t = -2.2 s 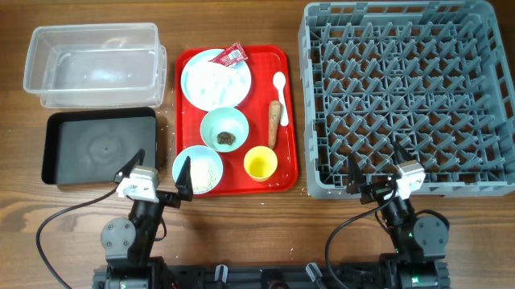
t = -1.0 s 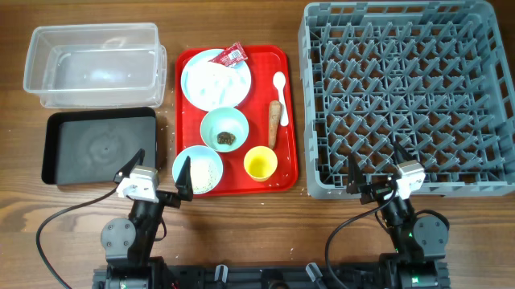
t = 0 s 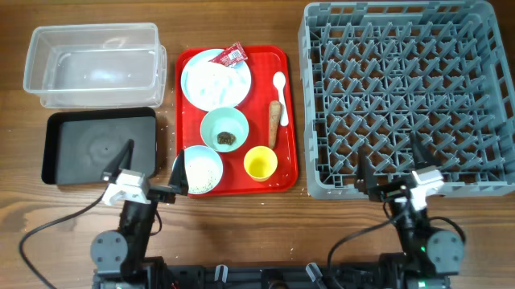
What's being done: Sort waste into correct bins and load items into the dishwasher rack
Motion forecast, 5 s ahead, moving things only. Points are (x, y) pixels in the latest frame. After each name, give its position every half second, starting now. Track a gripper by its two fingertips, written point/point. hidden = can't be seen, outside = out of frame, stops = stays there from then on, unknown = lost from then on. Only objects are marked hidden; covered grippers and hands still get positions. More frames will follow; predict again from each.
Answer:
red wrapper: (229, 56) (229, 56) (229, 56) (230, 56) (230, 55) (219, 48) hidden (105, 75) stops
large crumpled white napkin: (214, 75) (214, 75) (214, 75) (212, 76) (206, 79) (190, 77) (119, 53) (135, 70) hidden hidden (141, 77)
robot's left gripper: (132, 139)/(179, 148) (137, 52)/(182, 60) (182, 27)/(219, 23) (205, 51)/(235, 57) (207, 66)/(224, 72) (213, 68)/(213, 68) (120, 26)/(121, 26) (96, 58)/(127, 37) (149, 39)/(185, 33) (197, 79)/(231, 76) (211, 88)/(212, 88)
robot's right gripper: (361, 146)/(410, 133) (368, 92)/(420, 75) (342, 88)/(382, 71) (337, 90)/(374, 82) stops

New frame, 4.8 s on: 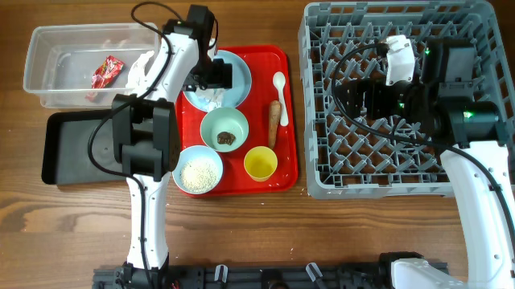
small crumpled white napkin: (212, 92) hidden hidden (116, 64) stops
green bowl: (224, 129) (224, 129) (224, 129) (224, 129) (224, 129) (224, 129) (204, 118) (138, 125) (96, 119) (156, 103) (208, 118)
brown food scrap: (226, 138) (226, 138) (226, 138) (226, 138) (226, 138) (226, 138) (204, 127) (137, 129) (92, 145) (84, 153) (84, 154)
robot's left gripper: (198, 88)/(229, 87) (205, 68)/(205, 68) (98, 55)/(122, 44) (111, 41)/(148, 23) (224, 108)/(262, 106) (245, 128)/(253, 128) (253, 113)/(253, 113) (145, 108)/(145, 108) (87, 104)/(87, 104) (141, 91)/(141, 91) (232, 125)/(232, 125)

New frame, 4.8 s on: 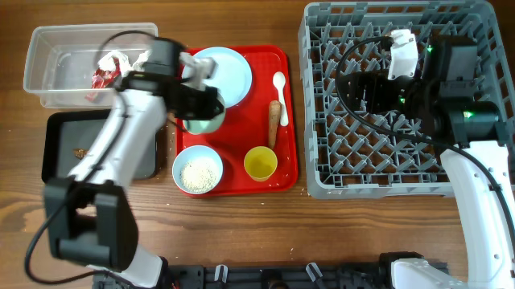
green bowl: (202, 112) (217, 127) (217, 127) (221, 126) (223, 126) stops
light blue bowl: (198, 169) (198, 169) (198, 169) (198, 169) (200, 158) (150, 132) (123, 119) (126, 104) (121, 104) (157, 130) (192, 154)
white rice: (199, 175) (199, 175) (199, 175) (199, 175) (200, 164) (150, 139) (120, 138) (130, 140) stops
robot's left gripper: (219, 107)/(219, 107) (224, 132)/(239, 136) (208, 142)/(242, 139) (221, 165)/(229, 164) (224, 167)/(224, 167) (164, 113)/(164, 113) (122, 111)/(122, 111) (114, 95)/(114, 95) (106, 94)/(106, 94) (141, 122)/(141, 122) (217, 152)/(217, 152)

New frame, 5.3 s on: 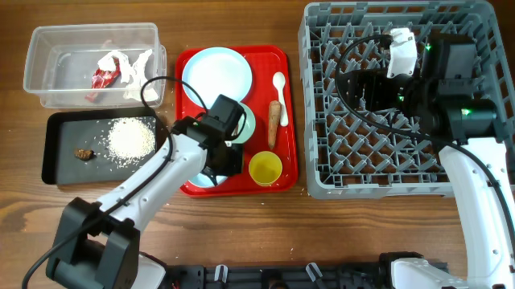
yellow cup: (265, 168) (265, 168) (267, 164) (267, 141) (258, 96) (255, 83) (252, 83) (256, 84) (261, 85) (266, 86) (293, 70)
robot's left gripper: (227, 167)/(232, 167) (225, 138)/(253, 139) (251, 160)/(259, 162) (251, 123)/(251, 123) (244, 91)/(244, 91) (244, 91)/(244, 91) (244, 91)/(244, 91) (245, 91)/(245, 91) (252, 95)/(252, 95) (252, 96)/(252, 93) (252, 95)/(253, 90)
robot's right gripper: (337, 80)/(374, 74) (337, 80)/(374, 74) (337, 80)/(374, 74) (329, 78)/(362, 73) (303, 76)/(308, 62) (259, 97)/(262, 74) (256, 95)/(260, 76) (270, 95)/(270, 70) (266, 98)/(263, 75) (270, 96)/(266, 76) (299, 72)/(308, 66)

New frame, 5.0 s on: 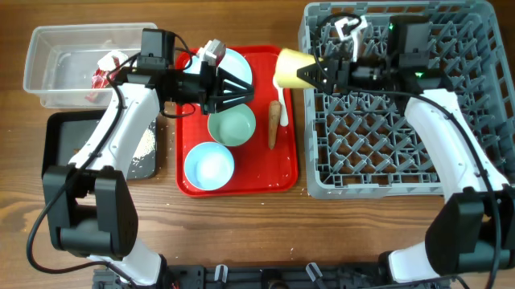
green bowl: (232, 124) (232, 124) (232, 124) (232, 124) (232, 124) (230, 124) (219, 125) (206, 125) stops
light blue bowl: (209, 166) (209, 166) (209, 166) (209, 166) (209, 166) (209, 166) (204, 168) (196, 171) stops
yellow cup: (295, 69) (341, 112) (347, 151) (338, 168) stops
robot's left gripper: (252, 95)/(253, 91) (209, 110)/(215, 107) (200, 110)/(207, 107) (200, 110)/(207, 107) (205, 109)/(212, 107) (246, 130)/(258, 133) (221, 134)/(232, 135) (257, 103)/(275, 107) (267, 105)/(284, 109) (266, 117)/(281, 122) (268, 122)/(270, 122)
robot's right gripper: (301, 73)/(312, 68) (347, 119)/(372, 121) (334, 153)/(359, 155) (325, 133)/(363, 137) (297, 75)/(332, 77) (306, 72)/(342, 76) (305, 72)/(342, 76) (305, 72)/(344, 76) (370, 59)/(409, 76) stops

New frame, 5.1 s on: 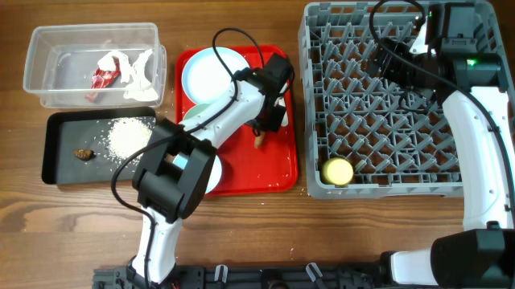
green bowl: (206, 125) (206, 125) (206, 125) (206, 125) (206, 125) (221, 96) (278, 50) (370, 5) (360, 14) (350, 21) (344, 22)
carrot: (266, 124) (140, 103) (126, 141) (120, 151) stops
robot's left gripper: (265, 124)/(266, 124) (140, 90)/(143, 89) (118, 144)/(120, 142) (107, 148)/(117, 137) (78, 122)/(98, 100) (69, 126)/(98, 91) stops
robot's right gripper: (370, 60)/(408, 78) (305, 57)/(344, 63) (229, 92)/(264, 89) (220, 99)/(248, 98) (221, 121)/(232, 120) (231, 123)/(232, 123) (351, 22)/(351, 22) (380, 1)/(380, 1) (363, 10)/(363, 9) (361, 15)/(361, 15) (343, 26)/(353, 20)

